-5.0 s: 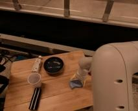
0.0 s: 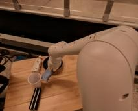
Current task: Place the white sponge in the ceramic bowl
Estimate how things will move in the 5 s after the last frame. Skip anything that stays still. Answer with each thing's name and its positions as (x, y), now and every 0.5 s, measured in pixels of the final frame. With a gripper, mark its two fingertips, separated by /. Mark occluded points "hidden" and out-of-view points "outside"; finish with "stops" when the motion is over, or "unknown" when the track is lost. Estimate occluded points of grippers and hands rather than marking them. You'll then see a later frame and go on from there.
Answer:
pale blue-white sponge: (47, 75) (47, 72) (47, 69) (46, 66) (46, 64) (52, 55) (54, 54) (50, 55) (49, 55) (49, 56) (49, 56)
robot's right gripper: (52, 70)/(53, 70) (52, 67)/(53, 67) (55, 62)/(55, 62) (53, 63)/(54, 63) (52, 62)/(53, 62) (59, 54)/(60, 54) (61, 53)/(64, 53) (57, 53)/(58, 53) (55, 54)/(59, 54) (52, 54)/(59, 55) (52, 54)/(60, 56)

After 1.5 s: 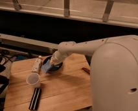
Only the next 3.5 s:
pale blue-white sponge: (46, 66) (46, 64) (52, 55) (54, 54) (50, 55) (49, 55) (49, 56) (49, 56)
robot's right gripper: (53, 63)/(54, 63) (52, 62)/(53, 62) (59, 54)/(60, 54) (61, 53)/(64, 53) (57, 53)/(58, 53) (55, 54)/(59, 54) (52, 54)/(59, 55) (52, 54)/(60, 56)

